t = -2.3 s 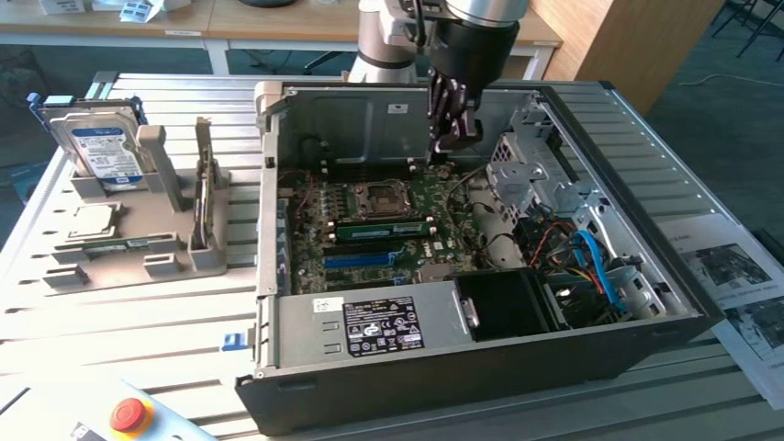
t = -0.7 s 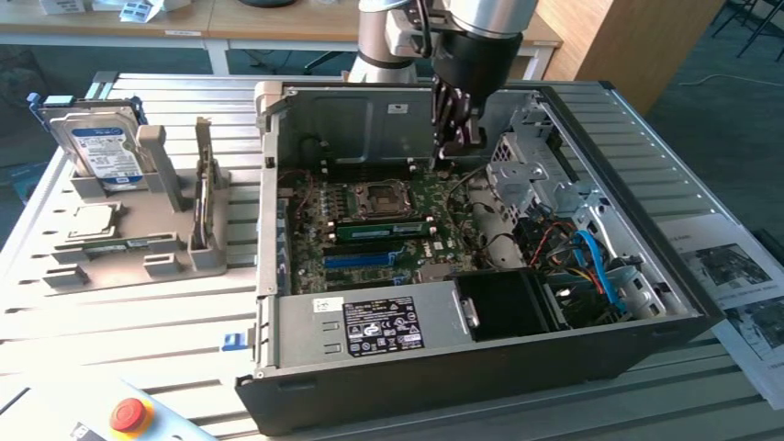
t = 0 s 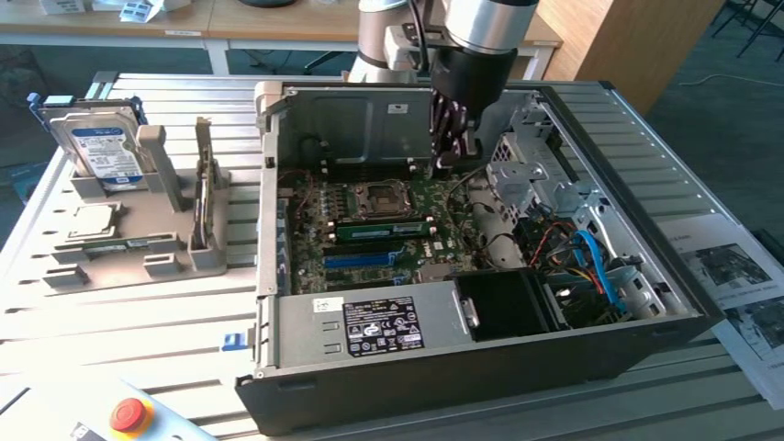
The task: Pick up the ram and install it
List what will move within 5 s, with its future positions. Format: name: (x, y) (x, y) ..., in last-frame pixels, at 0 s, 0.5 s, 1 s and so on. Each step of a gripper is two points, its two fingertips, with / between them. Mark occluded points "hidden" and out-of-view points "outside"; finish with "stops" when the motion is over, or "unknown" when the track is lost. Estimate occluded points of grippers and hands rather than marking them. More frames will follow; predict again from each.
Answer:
gripper: (436, 177)/(436, 177) (435, 181)/(435, 182) (433, 186)/(434, 186) (432, 191)/(432, 191) (431, 195)/(431, 195) (431, 197)/(431, 197) (430, 198)/(430, 198) (429, 201)/(430, 201) (429, 204)/(429, 204) (428, 207)/(428, 207) (427, 210)/(427, 210)

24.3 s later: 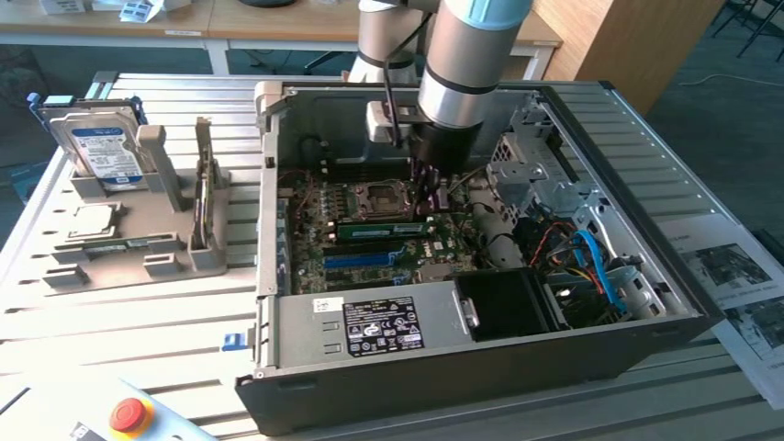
gripper: (416, 221)/(416, 221) (411, 221)/(411, 221) (406, 221)/(406, 221) (402, 221)/(402, 222) (395, 222)/(395, 222) (389, 222)/(389, 222) (382, 223)/(382, 223) stops

